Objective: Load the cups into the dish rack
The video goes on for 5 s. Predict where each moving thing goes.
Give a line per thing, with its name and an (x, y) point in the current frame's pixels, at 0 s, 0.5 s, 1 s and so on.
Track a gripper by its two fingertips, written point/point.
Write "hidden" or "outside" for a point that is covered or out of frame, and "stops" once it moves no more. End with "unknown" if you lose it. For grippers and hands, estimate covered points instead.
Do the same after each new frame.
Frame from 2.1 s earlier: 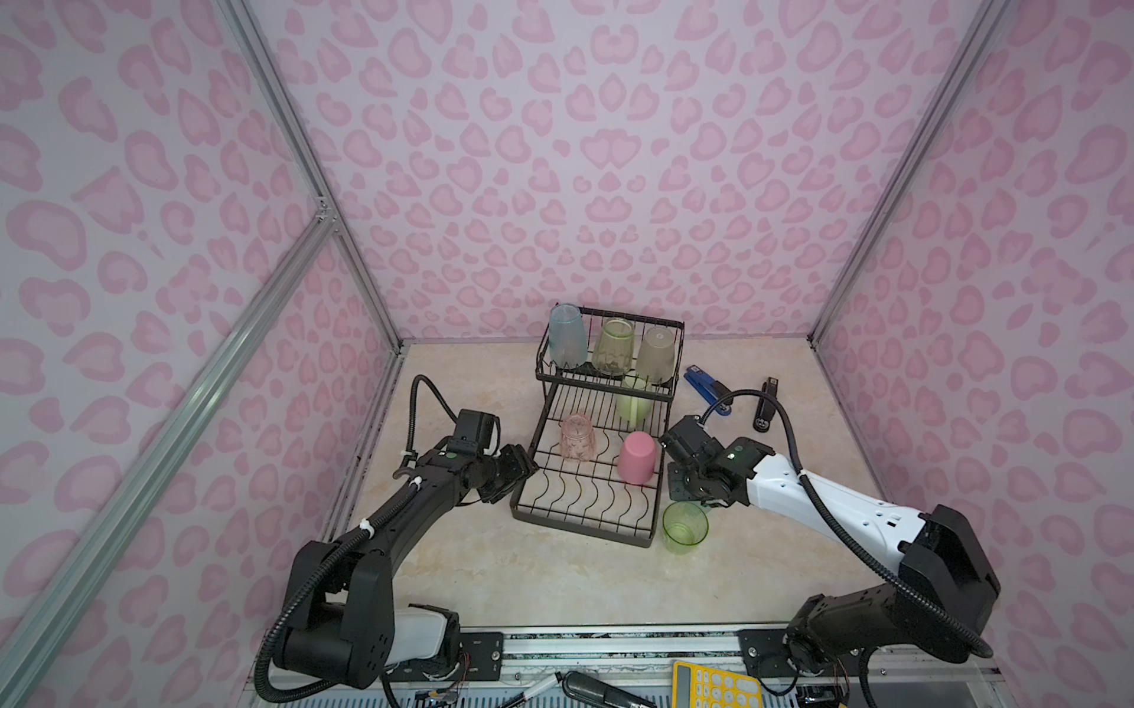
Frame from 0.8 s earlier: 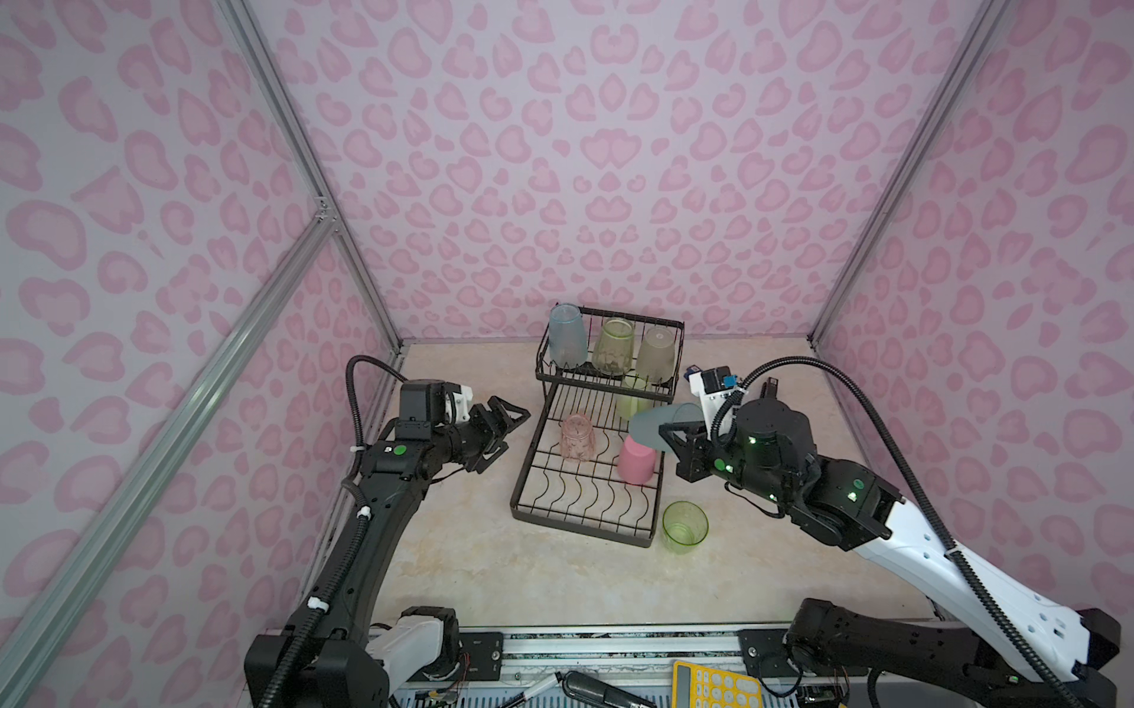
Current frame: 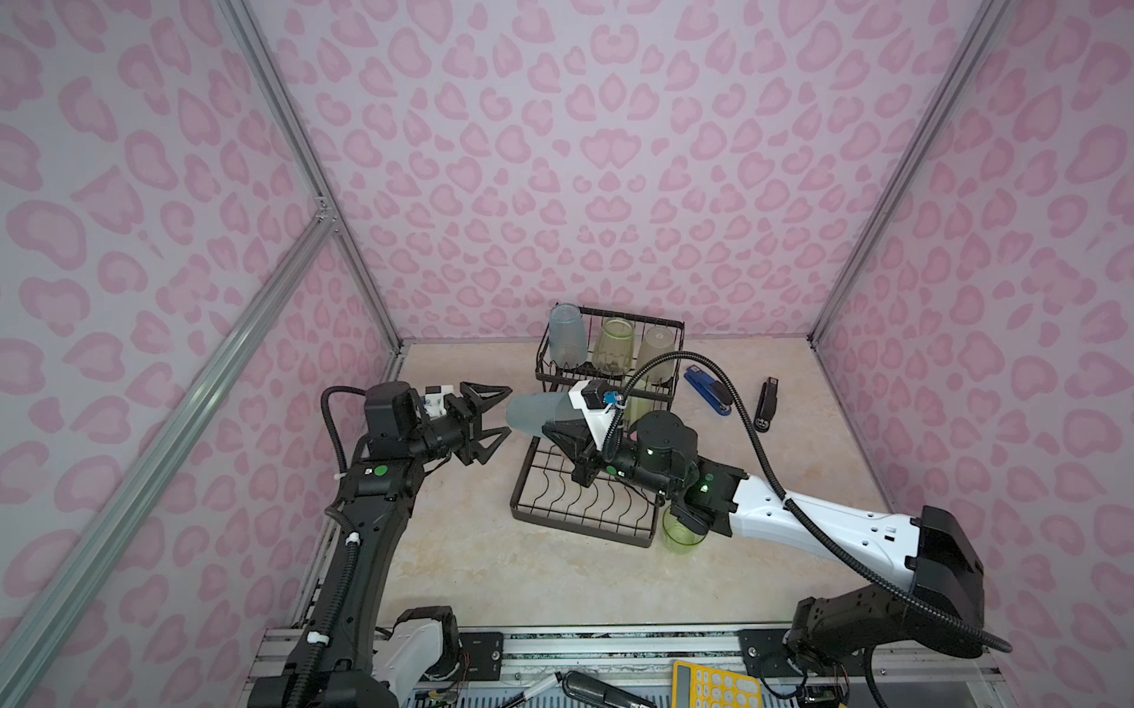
translucent teal cup: (539, 412) (521, 410) (515, 408) (511, 419) (508, 439) (523, 460) hidden hidden hidden hidden hidden
robot's left gripper: (509, 428)/(510, 390) (515, 422)/(510, 385) (517, 414)/(511, 383) (513, 413)/(509, 384) (485, 431)/(497, 406) (494, 439)/(523, 425) (514, 444)/(547, 440) (528, 446)/(562, 445) (528, 452)/(560, 452) (526, 461)/(559, 461) (525, 462)/(557, 462)
robot's right gripper: (544, 428)/(544, 427) (527, 425)/(528, 424) (526, 423)/(527, 422) (526, 425)/(533, 415) (548, 424)/(564, 412) (600, 432)/(618, 424) (630, 438)/(649, 431) (642, 444)/(661, 438) stops

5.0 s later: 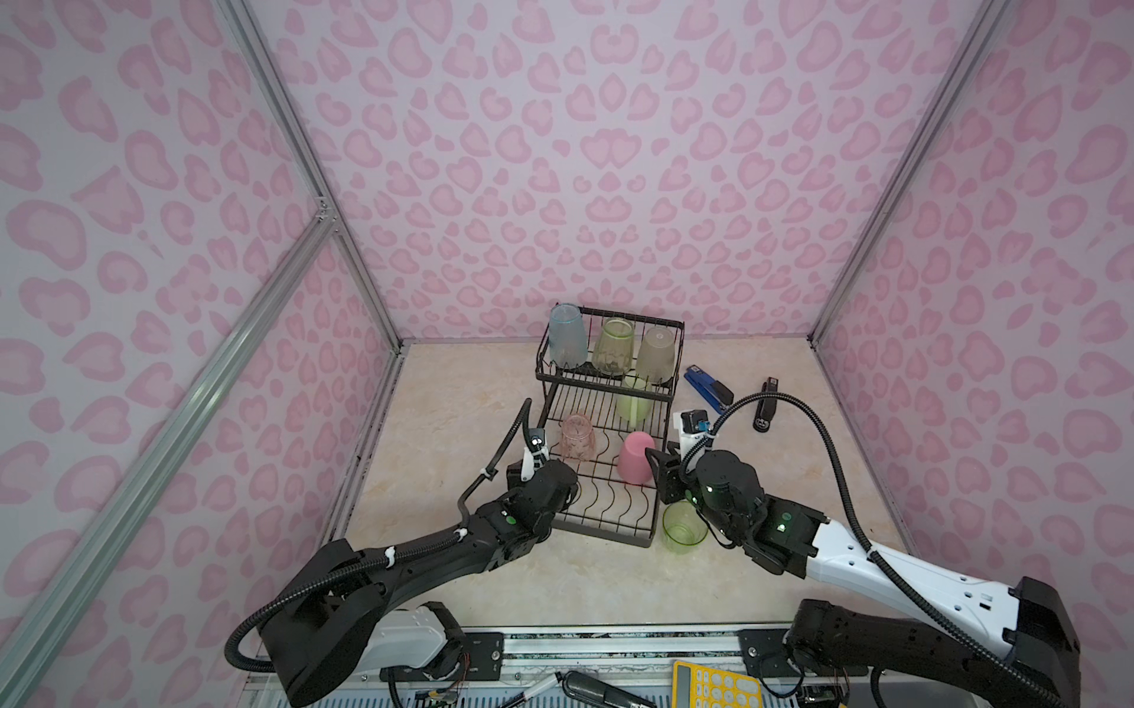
robot's left gripper: (525, 462)/(557, 462) (525, 462)/(560, 462) (523, 459)/(562, 458) (520, 454)/(561, 453) (515, 450)/(560, 448) (514, 447)/(559, 444) (509, 437)/(555, 433) stops
robot's right gripper: (646, 451)/(665, 445) (657, 473)/(678, 468) (665, 486)/(687, 481) (657, 506)/(678, 499) (658, 531)/(672, 525) (665, 541)/(674, 537) (673, 548)/(680, 544) (675, 536)/(680, 534) (683, 533)/(692, 529) (671, 539)/(682, 532) (677, 534)/(678, 533)

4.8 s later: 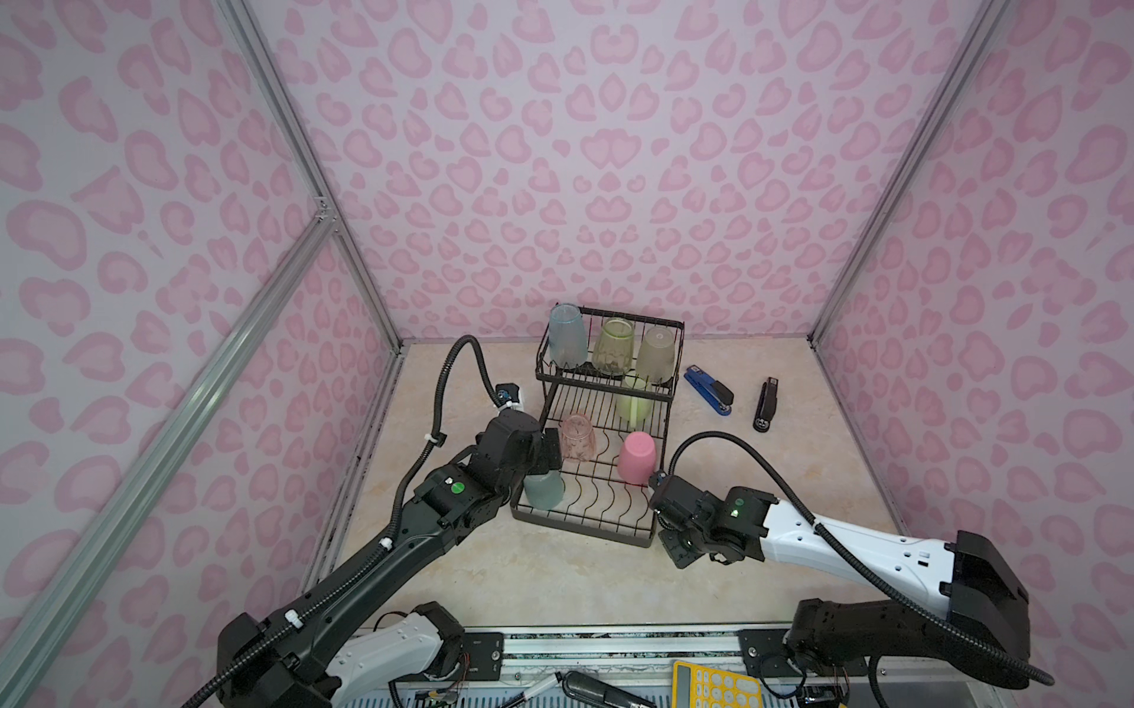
translucent green cup: hidden hidden (670, 474) (620, 439) (598, 415) (591, 404) (586, 394) (580, 392) (575, 390) (572, 398) (571, 420)
robot's left gripper: (508, 434)/(555, 432) (511, 429)/(559, 425) (523, 427)/(568, 419) (546, 437)/(576, 413) (565, 426)/(581, 396) (570, 415)/(577, 383) (570, 404)/(572, 376) (566, 400)/(568, 375) (565, 395)/(568, 371) (558, 399)/(565, 378) (542, 408)/(563, 395)
robot's right gripper: (674, 539)/(678, 537) (681, 529)/(682, 528) (680, 495)/(681, 494) (616, 455)/(616, 454) (596, 436)/(596, 435) (585, 421)/(586, 420) (580, 412)/(581, 412) (575, 412)/(576, 411) (569, 409)/(570, 409) (566, 414)/(577, 404) (606, 411)/(620, 402)

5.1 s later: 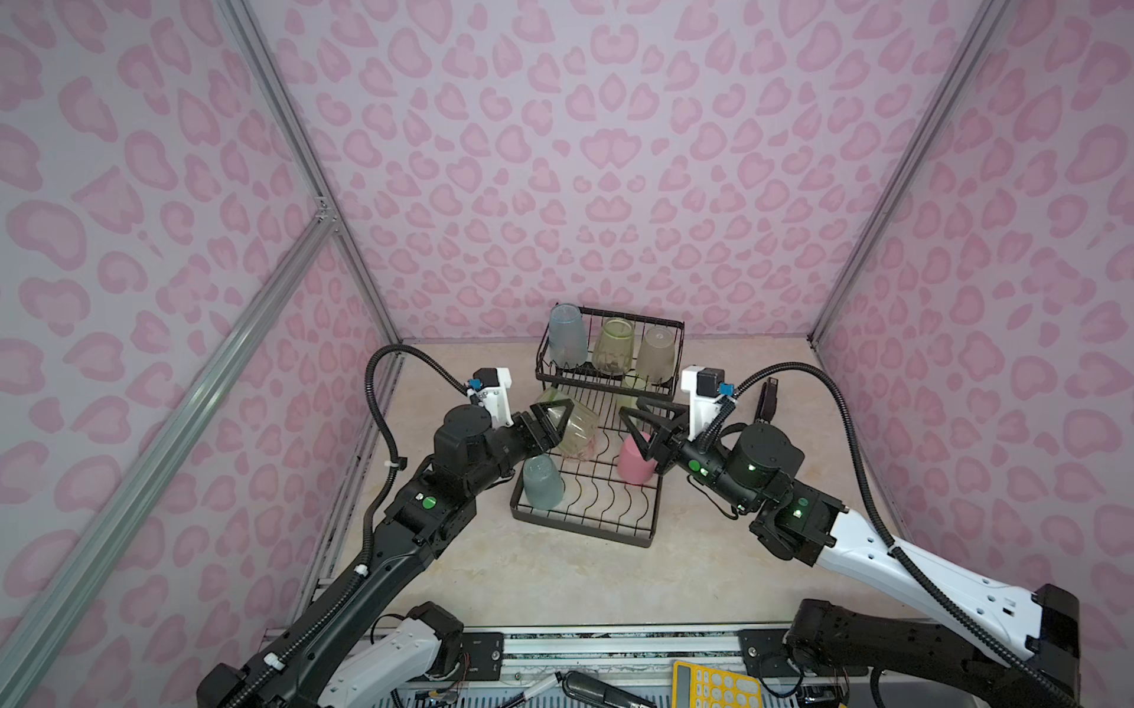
translucent green cup: (571, 425) (590, 451) (595, 471) (599, 476) stops
robot's left gripper: (547, 413)/(571, 403) (575, 443)/(610, 449) (577, 462)/(613, 472) (584, 466)/(619, 476) (583, 470)/(618, 479) (585, 472)/(619, 481) (586, 471)/(620, 478) (586, 469)/(620, 473) (583, 470)/(619, 473) (578, 472)/(619, 477) (587, 474)/(627, 482)
robot's right gripper: (621, 409)/(636, 401) (680, 404)/(697, 402) (692, 409)/(708, 409) (698, 415)/(714, 415) (699, 421)/(715, 421) (701, 426)/(718, 426) (709, 431)/(726, 432) (713, 430)/(730, 430) (718, 428)/(737, 428) stops

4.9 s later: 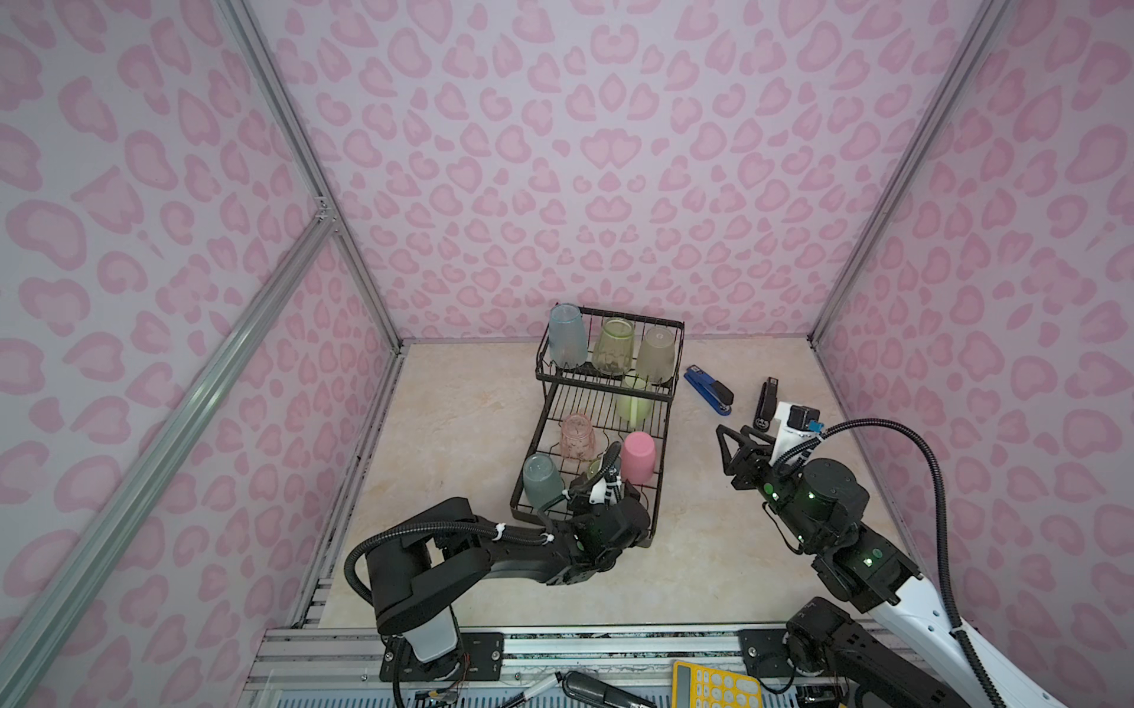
robot's left gripper: (585, 474)/(626, 481) (586, 473)/(628, 481) (582, 470)/(626, 477) (569, 457)/(617, 463) (525, 421)/(579, 420) (443, 401)/(493, 385) (392, 456)/(430, 426) (399, 454)/(439, 431) (417, 438)/(460, 426) (432, 438)/(475, 431) (432, 437)/(475, 430)
robot's right gripper: (719, 427)/(740, 428) (718, 427)/(740, 428) (718, 429)/(741, 430) (718, 430)/(749, 431) (729, 416)/(778, 420) (765, 408)/(815, 423) (770, 438)/(817, 454) (763, 434)/(810, 447) (762, 428)/(809, 439) (759, 434)/(805, 444) (756, 426)/(802, 435)

